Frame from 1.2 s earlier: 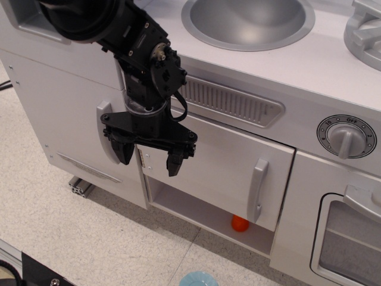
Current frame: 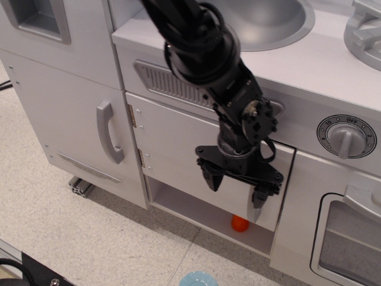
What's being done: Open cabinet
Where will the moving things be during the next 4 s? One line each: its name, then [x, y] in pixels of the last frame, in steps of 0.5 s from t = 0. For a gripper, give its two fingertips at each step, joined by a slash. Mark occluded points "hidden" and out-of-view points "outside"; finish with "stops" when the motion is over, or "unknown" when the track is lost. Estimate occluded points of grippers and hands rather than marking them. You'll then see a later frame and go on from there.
white cabinet door with gray handle: [210, 161] [210, 161] [203, 172] [198, 179] [196, 181] [196, 181] [189, 186] [161, 200] [121, 211]
black robot gripper: [215, 191]/[257, 208] [238, 192]/[264, 204] [226, 213]/[241, 222] [201, 223]/[215, 231] [189, 199]/[213, 211] [210, 173]/[246, 191] [217, 177]/[254, 198] [186, 190]/[220, 215] [147, 188]/[180, 216]

